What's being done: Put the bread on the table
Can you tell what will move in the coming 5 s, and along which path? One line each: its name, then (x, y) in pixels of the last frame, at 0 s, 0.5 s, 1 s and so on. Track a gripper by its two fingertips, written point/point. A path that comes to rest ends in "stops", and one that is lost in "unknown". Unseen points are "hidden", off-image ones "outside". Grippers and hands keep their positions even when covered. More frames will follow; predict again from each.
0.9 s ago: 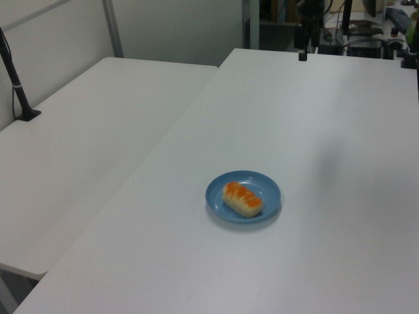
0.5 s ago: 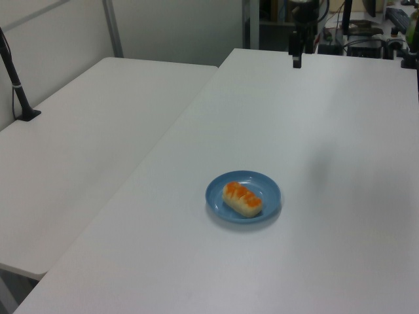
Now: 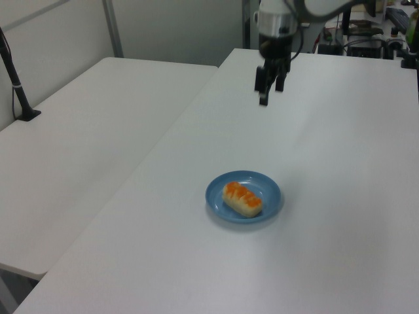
bread roll with orange top: (242, 200) (242, 200) (242, 200) (242, 200) (243, 188) (275, 121) (323, 82) (351, 72) (360, 78) (359, 83) (359, 83)
gripper: (278, 93)/(264, 106) (262, 157)/(242, 172) (256, 179)/(235, 194) (250, 192)/(231, 206) (241, 194)/(235, 198) (277, 114)/(274, 119) (327, 77)/(326, 81) (354, 71)/(353, 76) (360, 75)/(360, 82) (357, 71)/(356, 86) (347, 38)/(341, 46)

